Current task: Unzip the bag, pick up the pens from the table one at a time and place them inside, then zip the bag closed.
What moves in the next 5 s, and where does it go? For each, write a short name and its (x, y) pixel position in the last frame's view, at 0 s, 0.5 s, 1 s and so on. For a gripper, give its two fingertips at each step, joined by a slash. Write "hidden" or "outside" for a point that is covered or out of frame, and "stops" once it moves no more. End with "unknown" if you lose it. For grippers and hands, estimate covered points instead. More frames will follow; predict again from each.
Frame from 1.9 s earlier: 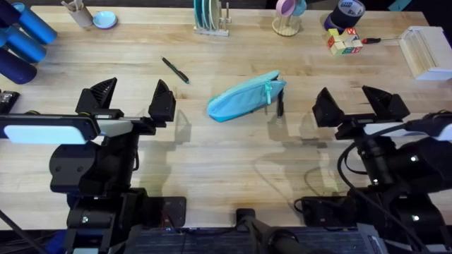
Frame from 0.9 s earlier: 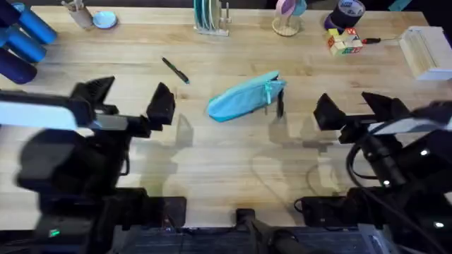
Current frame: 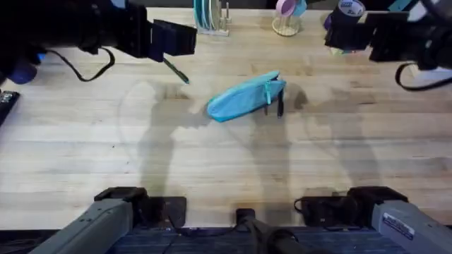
robot's left gripper: (156, 24)/(192, 37) (175, 56)/(203, 78) (188, 54)/(208, 90) (199, 68)/(214, 96) (222, 83)/(229, 107) (227, 89)/(231, 108) (227, 97)/(227, 97) stops
robot's right gripper: (331, 32)/(370, 32) (327, 30)/(365, 30) (327, 29)/(365, 29) (328, 27)/(366, 27) (328, 27)/(366, 27) (328, 27)/(366, 27) (317, 49)/(346, 62) (279, 66)/(306, 76) (266, 76)/(292, 87) (254, 80)/(278, 89) (263, 85)/(263, 85)

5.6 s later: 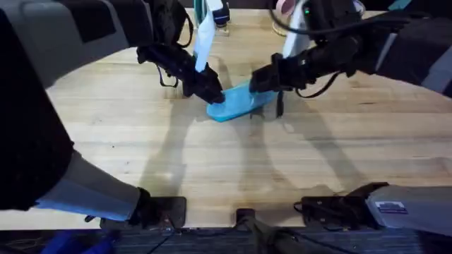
light blue zippered pencil bag: (245, 97) (244, 99) (243, 105) stops
robot's left gripper: (226, 98)/(226, 98) (226, 98)/(226, 98) (224, 98)/(224, 98) (224, 98)/(224, 98) (222, 87)/(229, 110) (220, 78)/(227, 101) (192, 61)/(205, 90) (185, 60)/(199, 89) stops
robot's right gripper: (252, 88)/(252, 88) (231, 95)/(231, 95) (219, 110)/(222, 105) (228, 102)/(246, 77) (250, 81)/(271, 59) (252, 84)/(273, 62) (263, 91)/(280, 61) (265, 79)/(283, 47) (273, 69)/(273, 69) (263, 88)/(263, 88) (253, 97)/(253, 97)

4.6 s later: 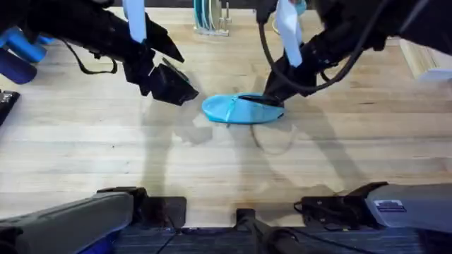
robot's right gripper: (262, 93)/(262, 92) (250, 98)/(250, 98) (249, 112)/(250, 86) (249, 113)/(250, 86) (248, 112)/(250, 86) (251, 95)/(257, 61) (263, 57)/(293, 46) (270, 46)/(303, 49) (272, 48)/(305, 54) (279, 53)/(310, 64) (273, 70)/(301, 79)

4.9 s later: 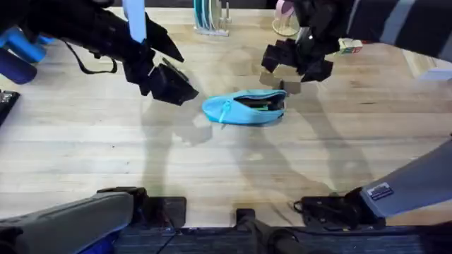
black pen: (280, 99) (280, 99) (280, 99) (280, 99) (280, 99) (281, 92) (287, 77) (295, 65) (290, 73) (280, 92) (267, 100)
robot's right gripper: (273, 68)/(302, 77) (272, 75)/(298, 86) (271, 77)/(295, 86) (272, 81)/(288, 86) (281, 84)/(281, 84) (281, 80)/(281, 80) (286, 60)/(286, 60) (296, 36)/(296, 36) (271, 58)/(271, 58) (261, 81)/(261, 81) (254, 97)/(254, 97)

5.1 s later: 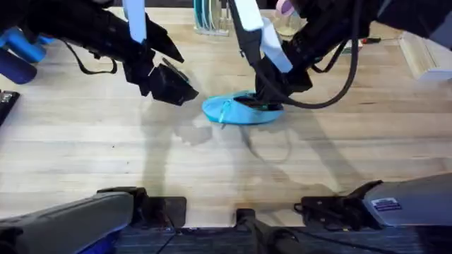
black pen: (265, 101) (257, 102) (255, 104) (253, 105) stops
robot's left gripper: (184, 60)/(199, 89) (185, 61)/(199, 89) (184, 61)/(199, 89) (184, 61)/(199, 89) (184, 60)/(199, 89) (178, 38)/(199, 65) (163, 38)/(191, 55) (147, 22)/(182, 23) (146, 44)/(176, 28) (150, 66)/(175, 47) (155, 69)/(181, 52)
robot's right gripper: (254, 97)/(254, 96) (251, 99)/(250, 99) (240, 97)/(239, 97) (240, 112)/(232, 90) (240, 117)/(232, 86) (237, 105)/(238, 68) (237, 79)/(253, 48) (247, 53)/(271, 31) (245, 47)/(270, 25) stops

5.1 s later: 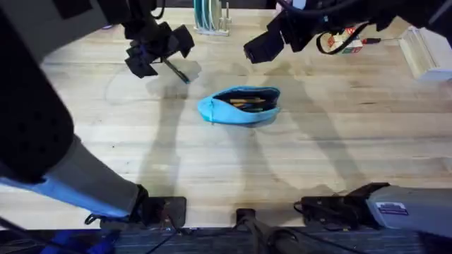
black and green pen: (176, 71) (177, 72) (174, 72) (171, 73) (168, 73) (177, 61) (186, 48) (195, 35) (236, 49) (269, 64) (267, 89)
robot's left gripper: (158, 71)/(183, 55) (162, 80)/(186, 65) (161, 82)/(186, 68) (166, 80)/(176, 74) (171, 76)/(171, 76) (170, 77)/(170, 77) (169, 59)/(169, 59) (195, 36)/(195, 36) (236, 44)/(236, 45) (256, 72)/(256, 72) (259, 92)/(259, 92)
robot's right gripper: (245, 47)/(270, 25) (245, 47)/(270, 25) (245, 47)/(270, 25) (245, 47)/(270, 25) (245, 47)/(270, 25) (253, 48)/(280, 24) (277, 78)/(303, 48) (297, 97)/(321, 54) (311, 95)/(338, 53) (317, 92)/(346, 52) (317, 92)/(345, 51)

